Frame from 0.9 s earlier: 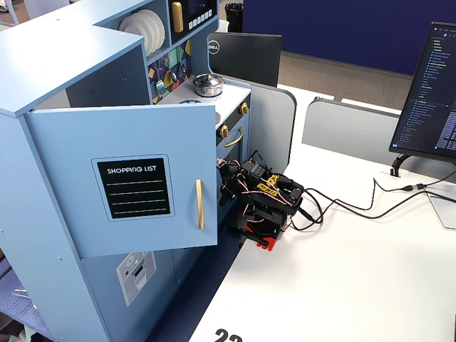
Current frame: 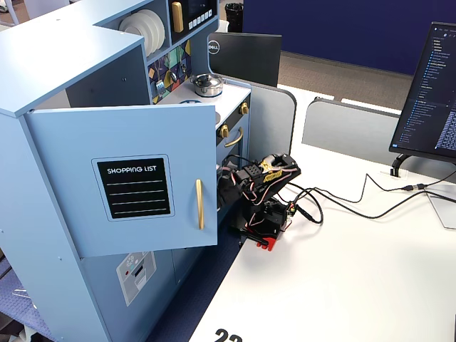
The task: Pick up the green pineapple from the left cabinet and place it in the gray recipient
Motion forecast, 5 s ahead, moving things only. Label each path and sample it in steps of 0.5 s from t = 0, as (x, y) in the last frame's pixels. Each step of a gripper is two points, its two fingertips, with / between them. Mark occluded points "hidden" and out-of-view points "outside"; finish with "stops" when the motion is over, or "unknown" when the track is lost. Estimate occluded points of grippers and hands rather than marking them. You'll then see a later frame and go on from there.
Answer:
black robot gripper: (193, 191)/(187, 202) (184, 181)/(177, 193) (175, 171)/(168, 183) (165, 160)/(158, 173) (166, 166)/(160, 177) (167, 171)/(162, 181) (183, 120)/(178, 129) (164, 100)/(158, 110) (176, 135)/(172, 143) (188, 170)/(185, 176) (195, 186)/(193, 191)

